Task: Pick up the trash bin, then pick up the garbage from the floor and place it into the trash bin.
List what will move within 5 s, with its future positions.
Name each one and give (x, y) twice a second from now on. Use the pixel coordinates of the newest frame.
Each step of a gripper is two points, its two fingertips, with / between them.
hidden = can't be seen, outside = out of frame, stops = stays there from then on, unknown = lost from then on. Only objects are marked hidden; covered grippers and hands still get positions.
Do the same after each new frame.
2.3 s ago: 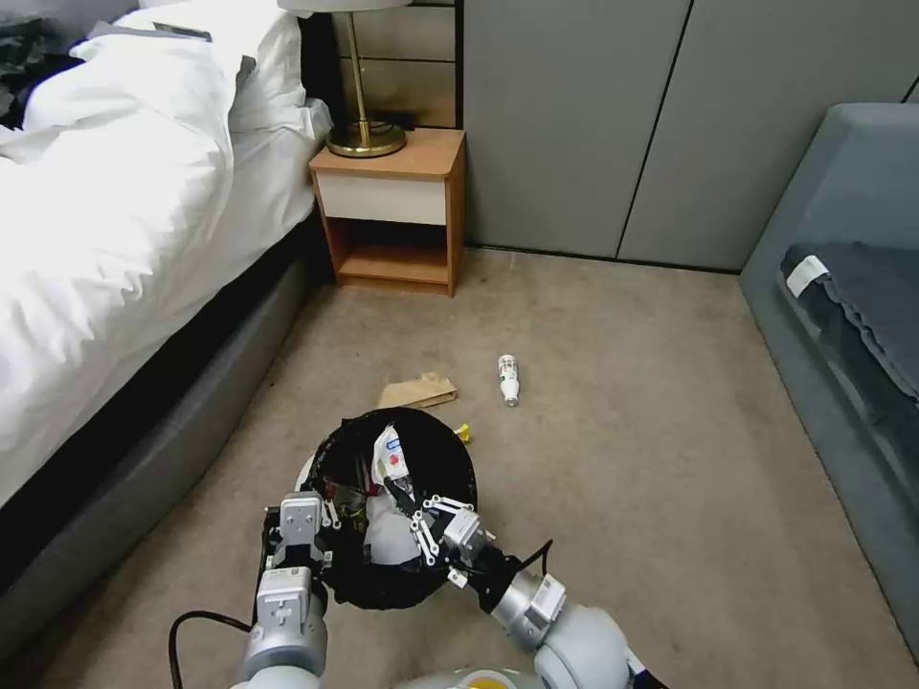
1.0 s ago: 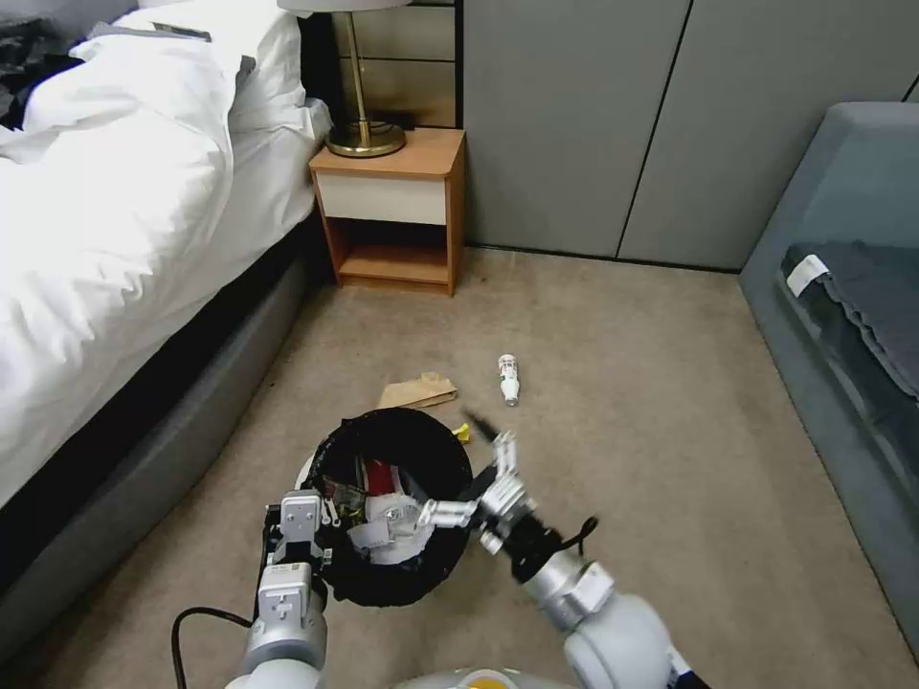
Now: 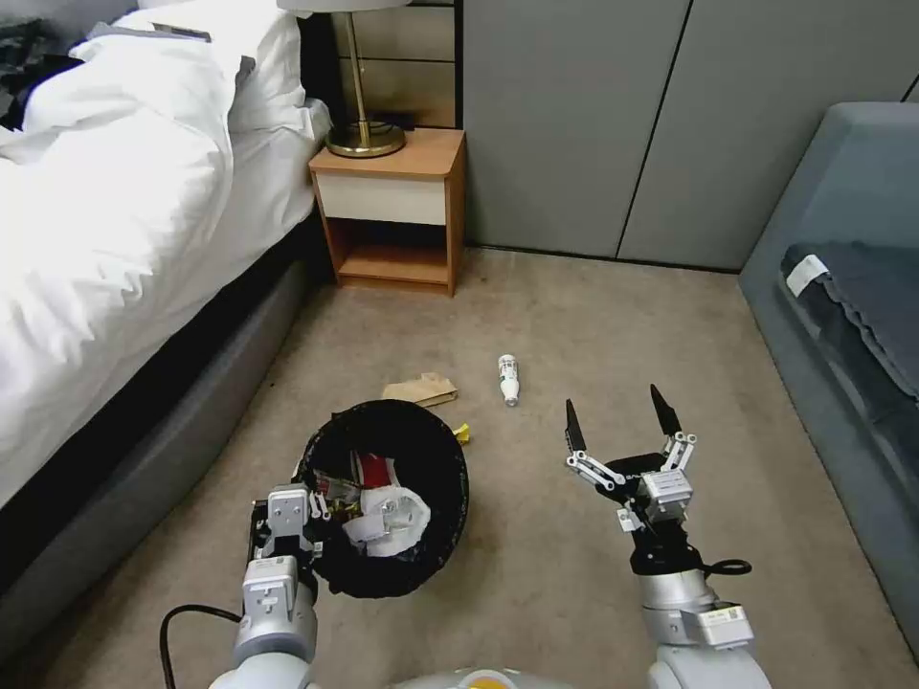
small white plastic bottle: (508, 380) (509, 397) (511, 424) (512, 449) (513, 458) (513, 458) (513, 458) (513, 458) (513, 455) (516, 448) (518, 441)
yellow snack wrapper: (429, 455) hidden hidden hidden (418, 567) stops
brown paper piece: (416, 393) (414, 411) (412, 422) hidden hidden hidden hidden hidden hidden hidden hidden
robot's right gripper: (651, 390)/(570, 405) (650, 381)/(570, 396) (651, 372)/(570, 388) (649, 371)/(567, 390) (642, 351)/(564, 372) (558, 369)/(505, 370) (538, 419)/(490, 429) (553, 430)/(509, 441) (553, 450)/(511, 460) (552, 459)/(517, 468) (533, 451)/(522, 455)

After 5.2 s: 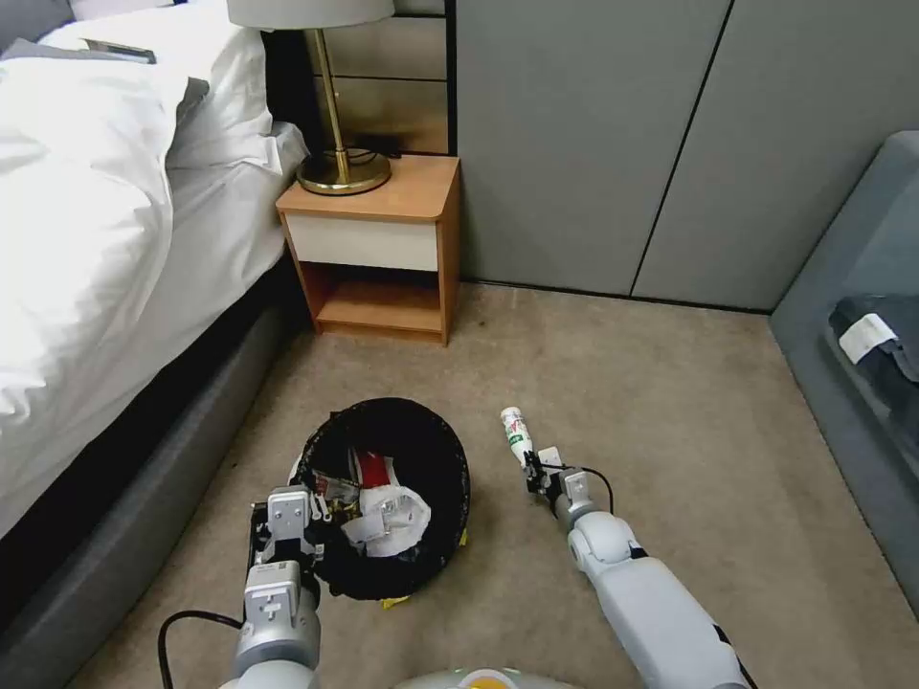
small white plastic bottle: (518, 438) (515, 438) (514, 438) (513, 438) (513, 438) (513, 438) (513, 438) (514, 436) (514, 428) (488, 386) (441, 369)
robot's right gripper: (529, 453)/(526, 453) (531, 454)/(531, 454) (530, 439)/(522, 442) (528, 432)/(498, 444) (542, 421)/(503, 437) (534, 418)/(497, 434) (526, 435)/(496, 449) (529, 442)/(513, 448) (527, 432)/(512, 438) (510, 391)/(494, 398) (459, 357)/(437, 372)

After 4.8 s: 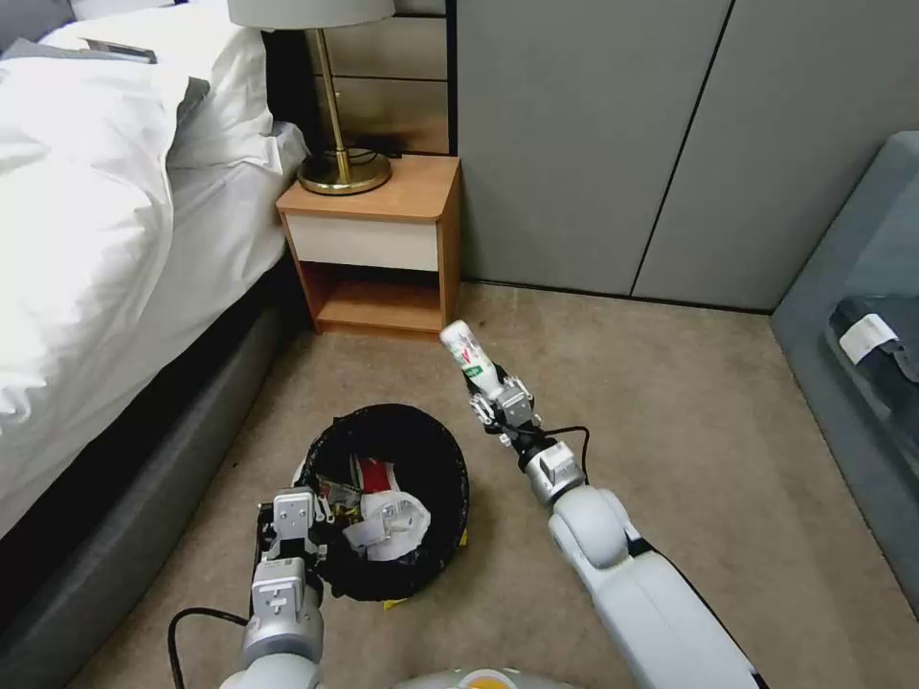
small white plastic bottle: (472, 360) (399, 414) (383, 461) (381, 472) stops
yellow snack wrapper: (418, 567) (418, 567) (418, 567) (418, 567) (418, 567) (418, 567) (418, 567) (427, 567) (471, 568) (515, 569) (549, 573)
robot's right gripper: (484, 361)/(464, 372) (407, 411)/(385, 432) (398, 463)/(379, 484) (409, 457)/(372, 499) (419, 448)/(369, 506) (474, 358)/(406, 413) (583, 396)/(511, 422) (589, 406)/(519, 427) stops

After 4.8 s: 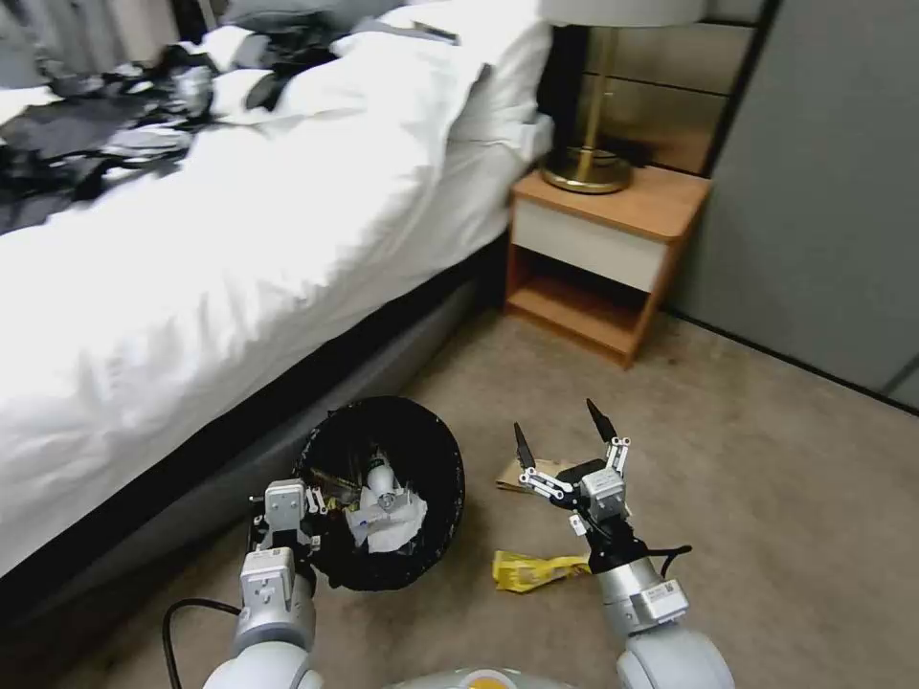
yellow snack wrapper: (541, 570) (562, 578) (566, 580) (566, 580) (566, 580) (566, 578) (560, 570) (560, 556) (539, 482) (518, 409) (466, 391)
brown paper piece: (546, 481) (577, 489) stops
robot's right gripper: (587, 404)/(517, 427) (588, 405)/(520, 431) (573, 464)/(528, 513) (579, 530)/(556, 588) (588, 536)/(564, 589) (590, 550)/(565, 601) (582, 561)/(565, 593) (574, 570)/(572, 574) (568, 548)/(568, 548) (556, 426)/(556, 426) (449, 431)/(449, 432)

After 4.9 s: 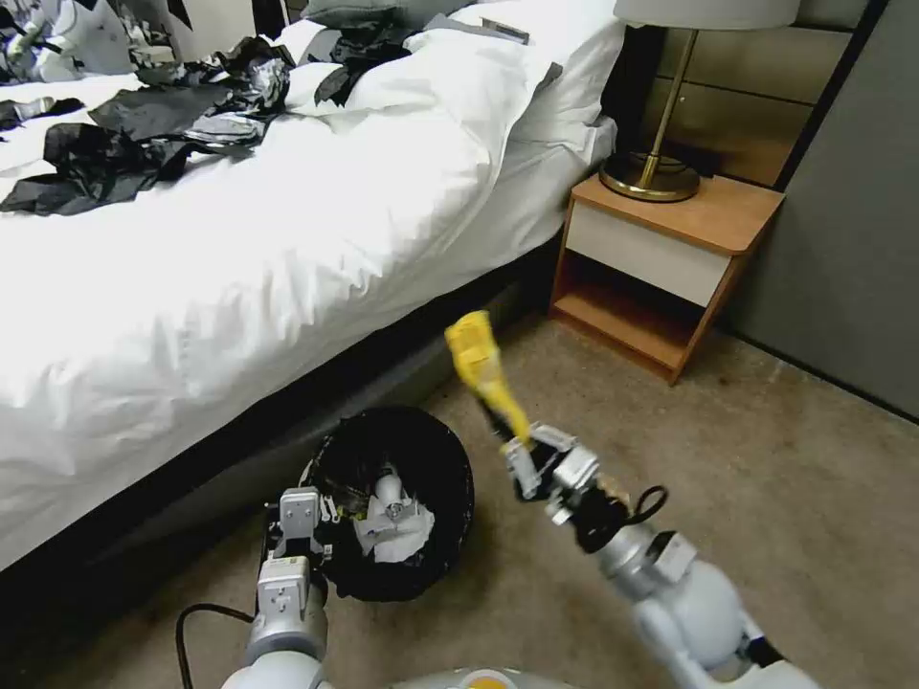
yellow snack wrapper: (485, 373) (405, 447) (399, 461) (403, 468) (407, 475) stops
brown paper piece: (583, 491) (583, 491) (583, 491) (583, 491) (583, 491) (583, 491) (583, 491) (583, 491) (583, 491) (583, 491) (586, 510)
robot's right gripper: (480, 406)/(479, 406) (400, 479)/(400, 479) (404, 484)/(401, 489) (419, 478)/(389, 513) (431, 473)/(385, 530) (459, 405)/(401, 465) (584, 366)/(510, 405) (647, 427)/(575, 447) (659, 435)/(587, 450) (675, 429)/(602, 437) (682, 423)/(608, 432)

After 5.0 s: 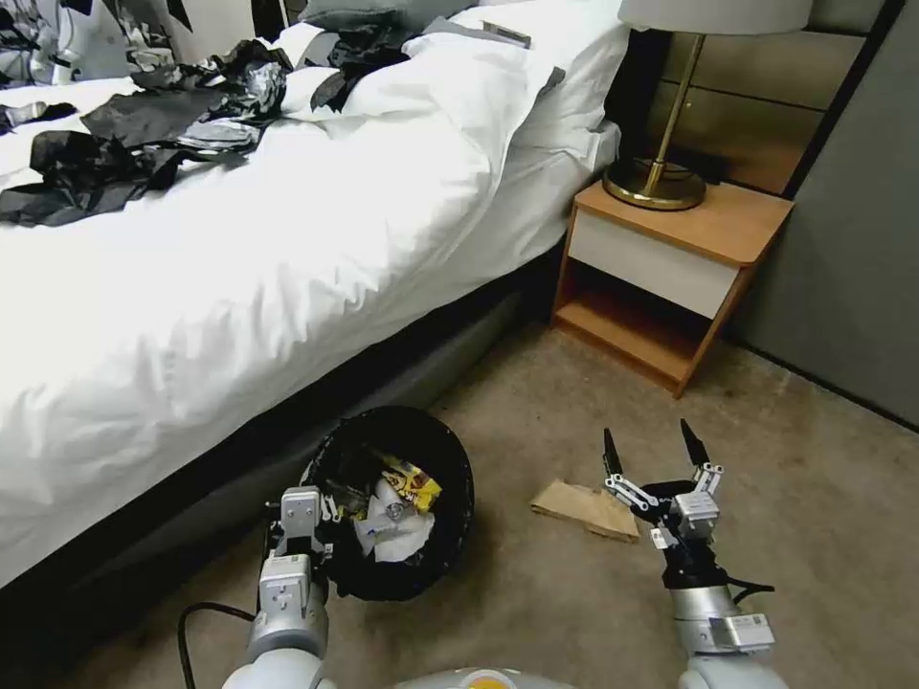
brown paper piece: (586, 510) (590, 521) (590, 521) (590, 521) (590, 521) (589, 520) (588, 518) (587, 517) (582, 490) (555, 425) (464, 401)
robot's right gripper: (682, 423)/(608, 432) (684, 413)/(610, 425) (672, 395)/(608, 424) (615, 421)/(580, 462) (595, 451)/(568, 492) (594, 468)/(570, 510) (593, 490)/(572, 525) (587, 505)/(579, 517) (585, 499)/(584, 500) (570, 418)/(570, 418) (475, 392)/(475, 392)

